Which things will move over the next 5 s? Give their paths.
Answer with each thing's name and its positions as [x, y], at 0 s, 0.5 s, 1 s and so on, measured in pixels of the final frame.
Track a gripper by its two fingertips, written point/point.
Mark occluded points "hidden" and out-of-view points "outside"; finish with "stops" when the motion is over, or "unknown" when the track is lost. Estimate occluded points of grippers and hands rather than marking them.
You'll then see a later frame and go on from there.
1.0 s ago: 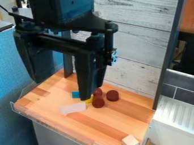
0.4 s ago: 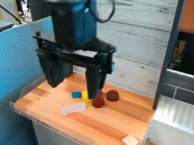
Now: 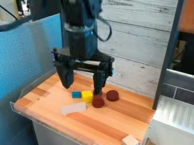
dark red wooden pawn: [98, 98] [98, 98] [98, 98] [98, 98] [98, 98] [98, 98] [98, 98] [97, 100] [96, 102] [96, 94] [89, 81]
black robot gripper: [67, 88]/[98, 94] [79, 92]/[105, 95] [89, 89]/[111, 91] [96, 86]/[115, 87] [92, 84]/[111, 85] [89, 87]/[107, 89] [86, 91]/[104, 92] [88, 93]/[103, 95] [90, 95]/[102, 98] [91, 85]/[102, 88] [83, 70]/[94, 72]

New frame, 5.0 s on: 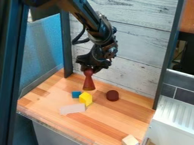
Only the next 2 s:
dark red wooden pawn: [89, 81] [90, 72] [90, 71] [88, 74] [83, 79]
black robot gripper: [83, 70]/[94, 72] [83, 62]/[93, 65] [83, 63]/[91, 66] [80, 66]/[88, 70] [76, 72]/[83, 75]

